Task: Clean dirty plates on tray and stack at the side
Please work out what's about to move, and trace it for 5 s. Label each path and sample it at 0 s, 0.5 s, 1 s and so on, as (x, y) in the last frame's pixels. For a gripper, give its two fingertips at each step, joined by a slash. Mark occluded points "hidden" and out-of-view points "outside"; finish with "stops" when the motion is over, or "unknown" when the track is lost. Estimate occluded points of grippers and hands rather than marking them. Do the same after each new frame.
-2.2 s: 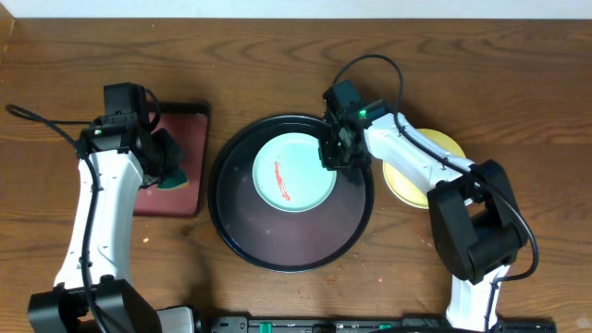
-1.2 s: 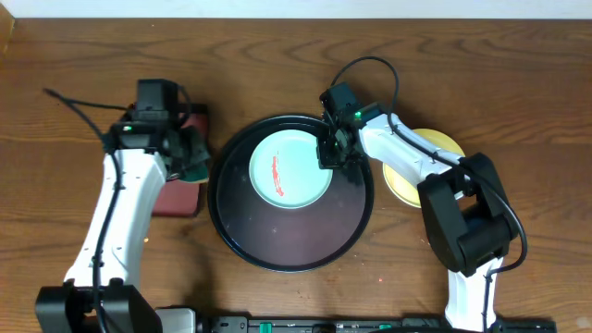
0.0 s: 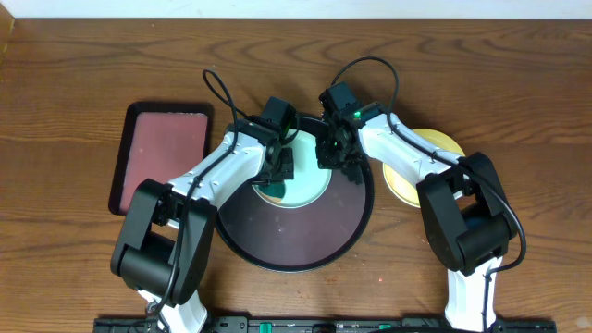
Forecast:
green and yellow sponge: (274, 181) (275, 163) (274, 173) (272, 173) (279, 167) (285, 168) (281, 172) (280, 174) (243, 164) (209, 152) (185, 149)
robot's left gripper: (279, 178)/(281, 178) (285, 155)/(287, 155) (274, 178)/(276, 178) (285, 160)/(287, 161) (276, 184)/(278, 184) (288, 160)/(290, 161) (278, 186)/(280, 186) (294, 161)/(296, 162) (239, 166)/(241, 166) (184, 139)/(186, 139) (176, 138)/(179, 137)
robot's right gripper: (328, 163)/(328, 163) (328, 163)/(328, 163) (328, 163)/(328, 163) (328, 163)/(328, 163) (326, 163)/(326, 163) (326, 163)/(326, 163) (326, 163)/(326, 163) (326, 164)/(326, 164) (325, 164)/(325, 164) (324, 165)/(324, 165) (330, 149)/(330, 149)

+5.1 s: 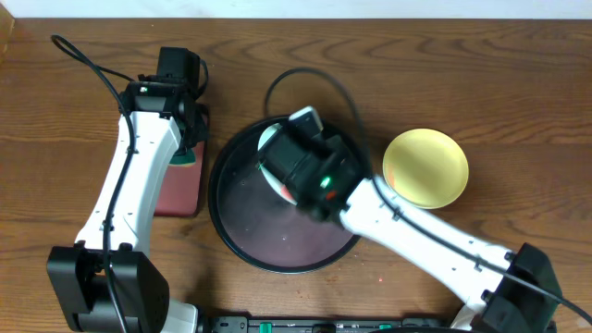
pale green plate: (288, 165) (314, 146) (328, 127) (404, 139) (439, 156) (425, 168) stops
green and yellow sponge: (180, 148) (180, 148) (173, 149) (173, 149) (173, 149) (170, 149) (167, 151) (172, 154) stops
robot's left gripper: (178, 140)/(180, 140) (178, 140)/(181, 140) (169, 141)/(172, 140) (169, 141)/(172, 140) (169, 141)/(172, 140) (169, 141)/(172, 141) (156, 142)/(158, 141) (169, 153)/(175, 150) (157, 150)/(188, 138) (160, 140)/(192, 127) (160, 141)/(192, 127)
robot's right gripper: (330, 148)/(330, 148) (340, 139)/(340, 139) (374, 132)/(374, 132) (495, 132)/(495, 132) (475, 166)/(475, 166) (443, 166)/(481, 180) (440, 144)/(484, 160) (437, 139)/(482, 154) (451, 136)/(501, 148) (505, 166)/(569, 181) (497, 207)/(560, 224)

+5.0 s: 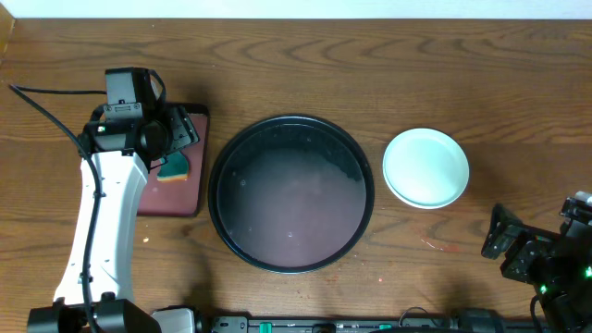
robot's left gripper: (160, 141)/(192, 127) (160, 141)/(193, 127) (161, 140)/(193, 127) (161, 140)/(193, 127) (161, 140)/(193, 127) (161, 140)/(193, 127) (161, 142)/(194, 128) (164, 153)/(198, 147) (174, 185)/(210, 188) stops
robot's right gripper: (497, 207)/(560, 224) (496, 181)/(559, 194) (448, 183)/(503, 181) (429, 194)/(479, 187) stops

